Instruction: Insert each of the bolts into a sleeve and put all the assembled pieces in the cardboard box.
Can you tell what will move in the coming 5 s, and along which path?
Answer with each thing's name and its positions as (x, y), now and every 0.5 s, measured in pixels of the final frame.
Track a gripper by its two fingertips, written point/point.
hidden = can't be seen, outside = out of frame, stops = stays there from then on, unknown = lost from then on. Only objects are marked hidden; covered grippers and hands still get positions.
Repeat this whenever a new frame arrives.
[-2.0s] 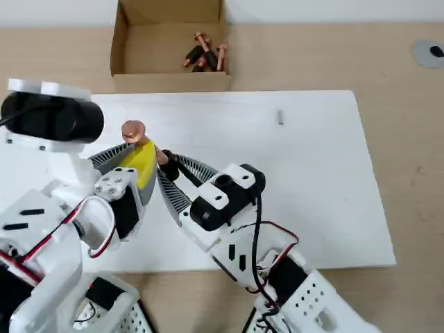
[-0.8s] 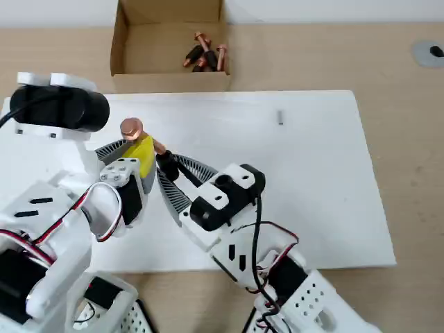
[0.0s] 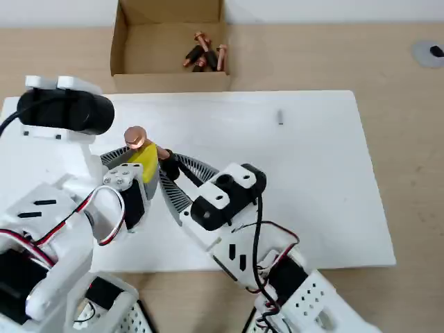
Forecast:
copper bolt: (147, 144) (151, 146) hidden hidden (157, 170) stops
black sleeve: (169, 165) (173, 171) (180, 172) (180, 173) (179, 178) (187, 187) hidden hidden hidden hidden hidden
left gripper: (139, 146)/(154, 144) (144, 146)/(158, 146) (147, 151)/(167, 150) (130, 165)/(153, 161) (108, 177)/(131, 170) (119, 161)/(142, 159) (132, 167)/(156, 165) (140, 180)/(163, 174) (135, 188)/(156, 185) (130, 197)/(150, 195) (131, 197)/(149, 198)
right gripper: (160, 169)/(175, 155) (163, 174)/(179, 160) (168, 177)/(181, 159) (170, 178)/(182, 161) (172, 183)/(185, 169) (193, 182)/(205, 171) (211, 171)/(224, 163) (219, 180)/(232, 173) (225, 184)/(237, 177) (230, 188)/(242, 181) (242, 191)/(251, 182)

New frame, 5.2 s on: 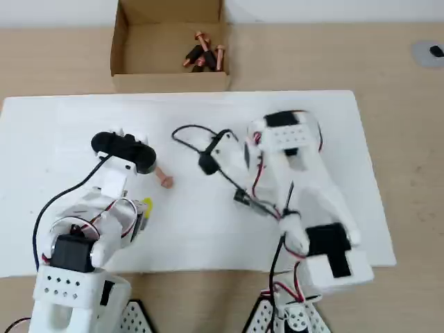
left gripper: (132, 197)/(149, 199) (132, 196)/(150, 198) (132, 197)/(150, 199) (132, 197)/(150, 199) (132, 196)/(150, 198) (119, 188)/(137, 188) (120, 183)/(138, 182) (125, 174)/(145, 171) (133, 181)/(152, 175) (142, 188)/(160, 180) (154, 167)/(175, 163)
right gripper: (248, 193)/(255, 182) (246, 194)/(254, 182) (245, 187)/(253, 176) (248, 178)/(255, 167) (252, 169)/(259, 158) (247, 159)/(256, 148) (252, 154)/(262, 144) (260, 151)/(272, 143) (271, 157)/(283, 151) (281, 163)/(294, 158) (281, 163)/(294, 158)

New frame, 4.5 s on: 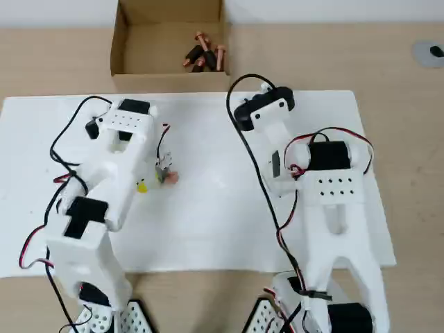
copper bolt: (160, 168) hidden hidden hidden (181, 137) (181, 137) (177, 134) hidden hidden (124, 69) (107, 77)
left gripper: (142, 188)/(160, 180) (154, 167)/(175, 163) (167, 146)/(190, 147) (165, 136)/(178, 140) (159, 129)/(160, 135) (173, 128)/(175, 142) (183, 129)/(184, 141) (187, 114)/(190, 124) (165, 84)/(173, 89) (114, 59)/(127, 55) (95, 68)/(106, 59)
right gripper: (281, 163)/(294, 158) (281, 163)/(294, 158) (281, 163)/(294, 158) (282, 164)/(295, 159) (283, 164)/(296, 160) (313, 160)/(327, 157) (317, 158)/(331, 156) (317, 157)/(331, 155) (303, 146)/(317, 143) (250, 120)/(264, 114) (195, 119)/(208, 110)

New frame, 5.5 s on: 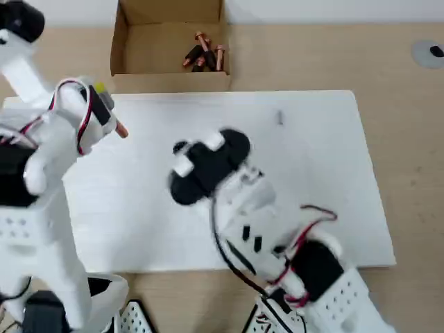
copper bolt: (109, 115) (137, 121) (166, 126) (176, 136) (175, 148) (174, 160) (171, 159) (170, 159) (175, 159) (180, 163) (193, 155)
black sleeve: (181, 149) (182, 164) (183, 179) (184, 186) (184, 188) (184, 189) (183, 188) (182, 187) (184, 188) (188, 185) (199, 169)
left gripper: (94, 101)/(105, 92) (123, 109)/(136, 102) (151, 116)/(168, 113) (163, 125)/(180, 124) (162, 136)/(180, 136) (161, 146)/(180, 148) (158, 145)/(176, 146) (157, 144)/(175, 146) (163, 145)/(181, 147) (168, 151)/(186, 154) (153, 153)/(180, 157)
right gripper: (176, 155)/(189, 144) (175, 170)/(189, 157) (175, 184)/(189, 170) (175, 191)/(190, 176) (175, 193)/(190, 177) (175, 195)/(190, 179) (174, 194)/(190, 178) (173, 193)/(189, 178) (175, 194)/(191, 178) (181, 191)/(194, 175) (189, 172)/(205, 158)

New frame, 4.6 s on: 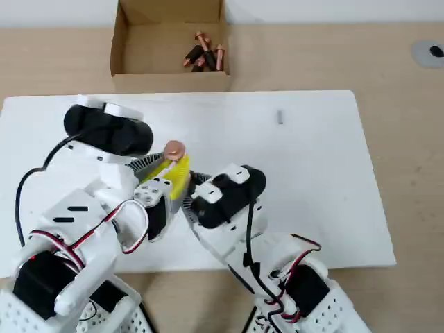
copper bolt: (180, 164) (196, 153) (209, 144) hidden hidden hidden hidden hidden (200, 61) stops
black sleeve: (189, 184) (201, 166) (210, 151) hidden hidden hidden hidden hidden (201, 69) stops
left gripper: (169, 153)/(187, 155) (149, 153)/(178, 157) (128, 153)/(160, 157) (107, 157)/(115, 159) (107, 176)/(114, 178) (107, 194)/(113, 195) (103, 195)/(110, 197) (93, 195)/(100, 195) (83, 194)/(90, 194) (83, 176)/(89, 176) (88, 195)/(95, 195)
right gripper: (182, 191)/(195, 174) (191, 167)/(207, 154) (201, 126)/(219, 118) (207, 41)/(222, 35) (194, 48)/(208, 41) (179, 54)/(196, 46) (179, 54)/(201, 45) (197, 55)/(217, 48) (239, 74)/(255, 70) (280, 150)/(293, 148) (275, 182)/(286, 180)

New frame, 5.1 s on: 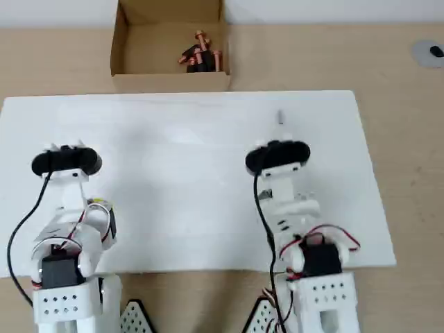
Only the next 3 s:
left gripper: (89, 199)/(96, 199) (86, 212)/(94, 211) (86, 216)/(94, 214) stops
right gripper: (274, 188)/(284, 186) (273, 202)/(283, 200) stops

